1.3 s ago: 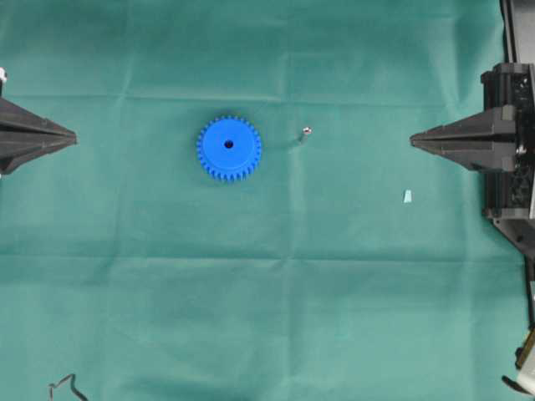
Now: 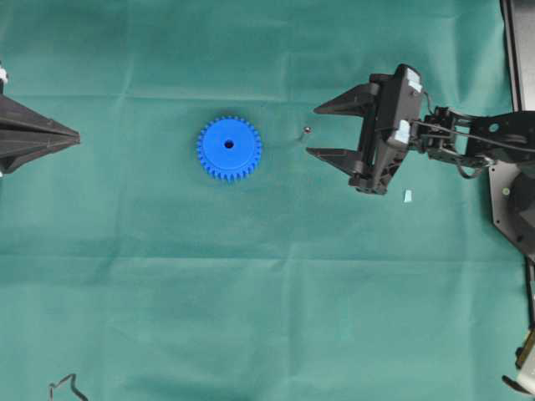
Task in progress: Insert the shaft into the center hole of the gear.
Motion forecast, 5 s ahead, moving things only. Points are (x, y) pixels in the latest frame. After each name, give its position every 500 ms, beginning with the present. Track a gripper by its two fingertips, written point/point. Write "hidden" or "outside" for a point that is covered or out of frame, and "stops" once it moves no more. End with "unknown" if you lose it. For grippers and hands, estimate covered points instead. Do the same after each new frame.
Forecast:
small metal shaft: (307, 131) (307, 131) (307, 131) (307, 129) (294, 126) (271, 124) (236, 128) (227, 134) stops
robot's left gripper: (54, 140)/(54, 146) (55, 138)/(55, 144) (56, 138)/(56, 144) (57, 137)/(57, 143) (58, 134)/(57, 140) (58, 133)/(58, 139) (59, 130)/(59, 136) stops
robot's right gripper: (306, 150)/(317, 108) (296, 147)/(310, 109) (299, 138)/(303, 128) (299, 138)/(302, 129) (301, 127)/(303, 118) (260, 130)/(263, 120) (222, 134)/(224, 124) (223, 142)/(226, 132) (221, 136)/(223, 126) stops

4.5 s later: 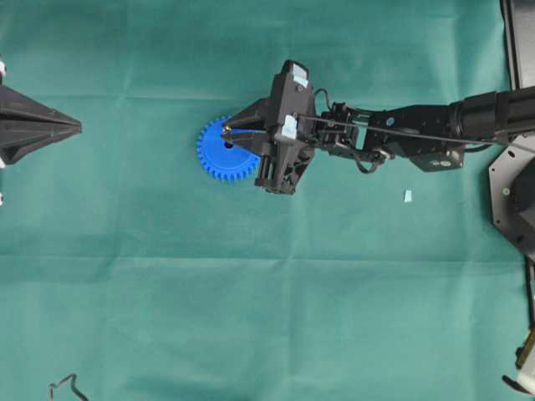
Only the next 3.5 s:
small metal shaft: (227, 129) (228, 134) (229, 138) (229, 140) stops
robot's right gripper: (219, 136)/(222, 126) (219, 138)/(221, 128) (220, 143)/(223, 134) (221, 147)/(224, 137) (216, 167)/(229, 122) (236, 150)/(247, 102) (307, 139)/(316, 86) (361, 141)/(367, 86)

